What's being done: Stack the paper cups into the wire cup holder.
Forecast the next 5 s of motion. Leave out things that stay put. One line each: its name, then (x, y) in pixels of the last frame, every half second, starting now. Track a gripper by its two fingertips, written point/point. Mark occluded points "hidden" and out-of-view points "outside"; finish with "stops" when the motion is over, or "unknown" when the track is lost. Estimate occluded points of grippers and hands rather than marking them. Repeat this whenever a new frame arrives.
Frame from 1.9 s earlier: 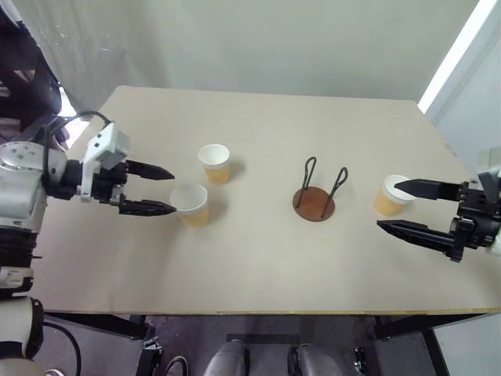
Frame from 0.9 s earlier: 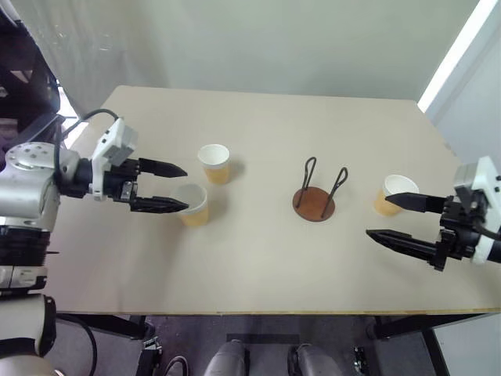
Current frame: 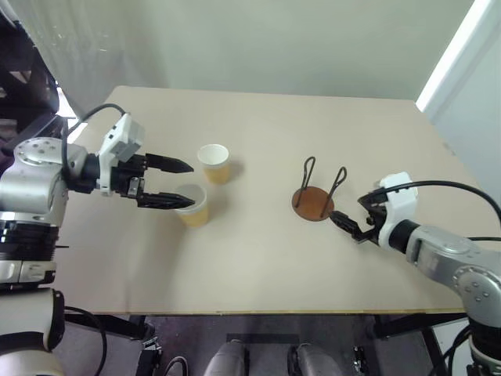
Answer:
wire cup holder with wooden base: (317, 194) (317, 194) (317, 194) (317, 194) (283, 228) (279, 236) (276, 242) stops
left gripper: (195, 170)/(196, 202) (197, 170)/(198, 203) (199, 170)/(200, 204) (199, 170)/(200, 204) (200, 171)/(200, 204) (201, 168)/(202, 201) (203, 170)/(204, 203) (202, 169)/(203, 201) (203, 165)/(204, 196) (214, 171)/(214, 204) (206, 166)/(209, 201)
right gripper: (357, 200)/(329, 214) (341, 198)/(320, 212) (330, 192)/(310, 203) (319, 197)/(312, 200) (287, 231)/(283, 235) (283, 239)/(280, 244) (280, 245)/(278, 250) (296, 241)/(284, 270) (361, 241)/(349, 276) (440, 184)/(425, 221) (418, 183)/(405, 214)

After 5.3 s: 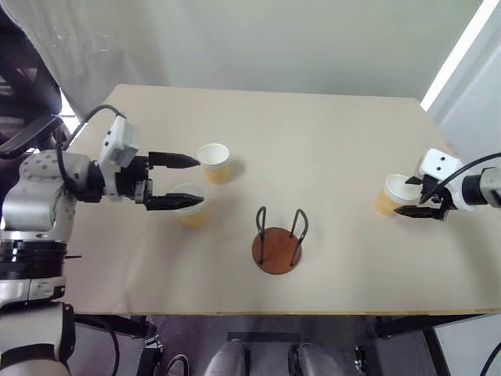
wire cup holder with wooden base: (278, 244) (277, 243) (276, 241) (272, 240) stops
yellow and white paper cup: (398, 196) (395, 194) (393, 193) (351, 159) (312, 146) (292, 175) (281, 195) (272, 216) (267, 230) stops
left gripper: (201, 163)/(205, 199) (195, 173)/(200, 207) (192, 172)/(198, 206) (195, 171)/(200, 205) (197, 167)/(200, 201) (191, 154)/(193, 188) (185, 164)/(189, 196) (185, 168)/(189, 199) (187, 168)/(190, 200) (189, 168)/(190, 202) (184, 173)/(182, 205)
right gripper: (405, 183)/(393, 210) (393, 191)/(383, 213) (387, 192)/(379, 203) (345, 167)/(337, 175) (306, 157)/(297, 166) (288, 186)/(280, 194) (277, 203)/(269, 211) (267, 207)/(262, 222) (287, 187)/(282, 210) (350, 136)/(338, 170) (398, 101)/(382, 144)

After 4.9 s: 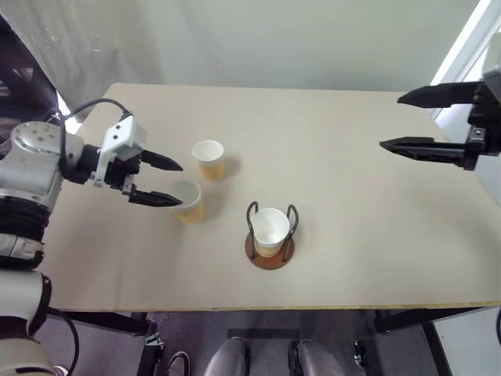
wire cup holder with wooden base: (270, 239) (270, 239) (272, 237) (275, 237) (278, 237) (282, 237) stops
yellow and white paper cup: (270, 232) (270, 232) (272, 230) (275, 230) (279, 230) stops
yellow and white paper cup: (185, 202) (185, 202) (186, 201) (193, 197) (221, 172) (270, 148) (285, 193) (287, 201) (287, 202) (286, 214) (284, 221)
yellow and white paper cup: (209, 161) (209, 161) (211, 160) (214, 159) (218, 158) (222, 159) stops
left gripper: (183, 170)/(183, 203) (186, 183)/(179, 215) (197, 197)/(188, 228) (202, 197)/(197, 223) (222, 183)/(227, 189) (269, 165)/(273, 174) (280, 207)/(277, 217) (280, 214)/(277, 224) (285, 205)/(281, 216) (307, 167)/(295, 190) (289, 138)/(280, 165)
right gripper: (396, 101)/(379, 143) (408, 103)/(393, 149) (400, 118)/(392, 173) (383, 141)/(375, 195) (394, 143)/(383, 198) (403, 160)/(389, 215) (401, 163)/(383, 219) (400, 167)/(379, 222) (402, 166)/(378, 220) (403, 162)/(379, 216) (404, 159)/(380, 211)

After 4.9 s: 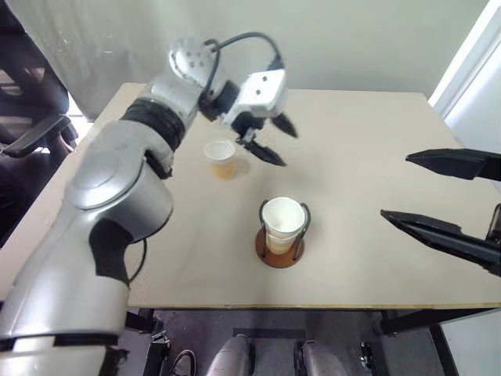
yellow and white paper cup: (222, 159) (224, 159) (223, 160) (220, 161) (221, 161) (243, 161) (272, 160) (300, 159) (285, 183) (283, 192) (285, 209)
left gripper: (298, 138)/(287, 165) (254, 139)/(255, 162) (235, 146)/(236, 169) (222, 154)/(222, 175) (232, 166)/(233, 178) (249, 173)/(251, 178) (271, 176)/(274, 183) (294, 179)/(297, 188) (278, 197)/(277, 206) (276, 204)/(274, 214) (302, 187)/(284, 205)
right gripper: (406, 158)/(380, 211) (398, 160)/(376, 211) (395, 163)/(374, 215) (396, 166)/(377, 216) (395, 164)/(376, 217) (401, 166)/(380, 220) (410, 165)/(385, 220) (418, 164)/(391, 220) stops

